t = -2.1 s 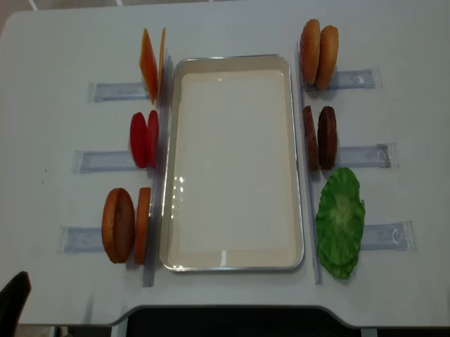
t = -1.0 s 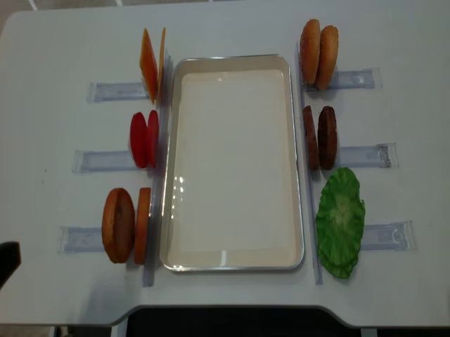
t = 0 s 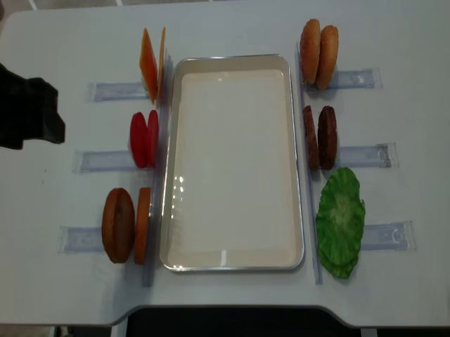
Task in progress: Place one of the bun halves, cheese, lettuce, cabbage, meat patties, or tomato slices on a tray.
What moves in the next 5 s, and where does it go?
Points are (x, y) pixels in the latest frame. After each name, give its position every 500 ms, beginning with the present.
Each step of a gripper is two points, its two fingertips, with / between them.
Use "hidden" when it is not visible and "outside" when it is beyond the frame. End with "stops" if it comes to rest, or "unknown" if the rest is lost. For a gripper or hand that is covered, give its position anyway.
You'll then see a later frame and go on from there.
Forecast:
bun half with pale cut face: (143, 225) (143, 225) (143, 225) (143, 225) (143, 225) (143, 225) (142, 225) (141, 225) (139, 223) (136, 220) (138, 206)
robot's left gripper: (20, 129)/(62, 123) (66, 177)/(108, 172) (98, 197)/(140, 197) (120, 202)/(161, 202) (124, 206)/(167, 207) (125, 211)/(167, 213) (123, 213)/(163, 216) (127, 217)/(142, 219) (128, 217)/(139, 218) (132, 215)/(143, 215) (122, 198)/(133, 196)

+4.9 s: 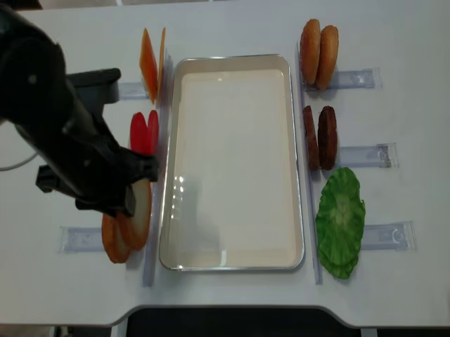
bun half with pale cut face: (134, 211) (161, 182) (215, 159) (240, 162) (239, 170) (239, 178) (238, 186) (234, 191) stops
robot's left gripper: (125, 201)/(136, 200) (154, 175)/(164, 173) (216, 154)/(225, 151) (246, 158)/(254, 154) (251, 169)/(258, 166) (245, 176)/(253, 172) (231, 186)/(255, 175) (205, 186)/(238, 174) (158, 163)/(198, 161) (145, 149)/(186, 150) (71, 110)/(113, 107)

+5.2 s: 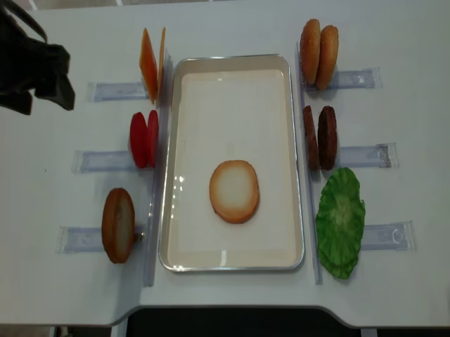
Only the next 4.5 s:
robot's left gripper: (28, 100)/(72, 94) outside/(12, 90) outside outside outside outside outside/(12, 249) outside/(27, 235) outside/(30, 235) outside/(23, 235)

